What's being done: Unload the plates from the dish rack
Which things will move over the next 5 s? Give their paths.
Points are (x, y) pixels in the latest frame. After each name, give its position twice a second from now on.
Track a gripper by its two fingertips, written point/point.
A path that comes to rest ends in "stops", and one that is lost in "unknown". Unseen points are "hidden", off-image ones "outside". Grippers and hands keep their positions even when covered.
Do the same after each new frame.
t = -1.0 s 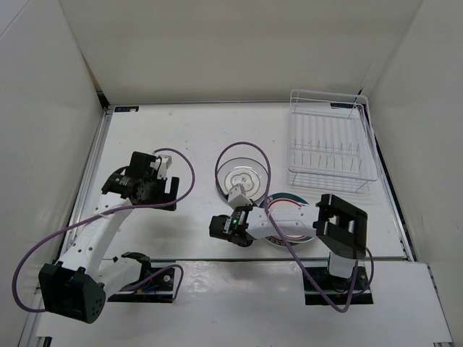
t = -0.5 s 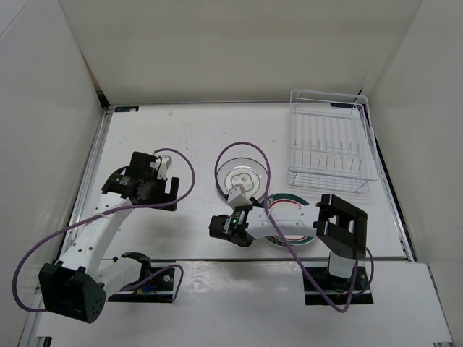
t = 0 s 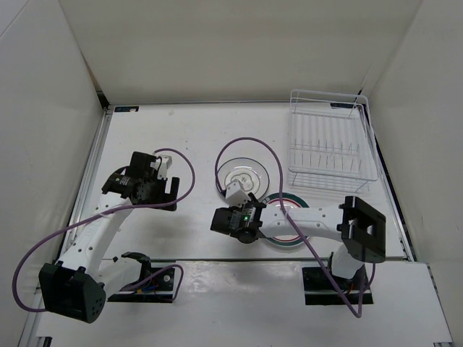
robot's right gripper: (254, 216)/(263, 210) (257, 203)/(281, 193) (292, 181)/(317, 181) (303, 181)/(325, 190) (308, 180)/(326, 193) (317, 175)/(331, 193) (327, 178)/(339, 197) (334, 180)/(339, 190) (336, 184)/(337, 184) (346, 187)/(346, 187) (344, 180)/(345, 181)

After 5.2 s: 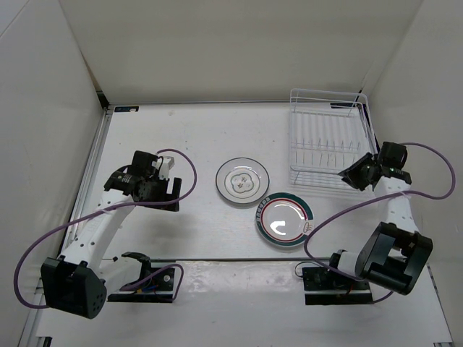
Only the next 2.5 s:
robot's right gripper: (340, 173)/(342, 177) (313, 163)/(317, 168) (295, 163)/(301, 167) (290, 158)/(298, 163) (283, 157)/(298, 167) (281, 165)/(298, 169)

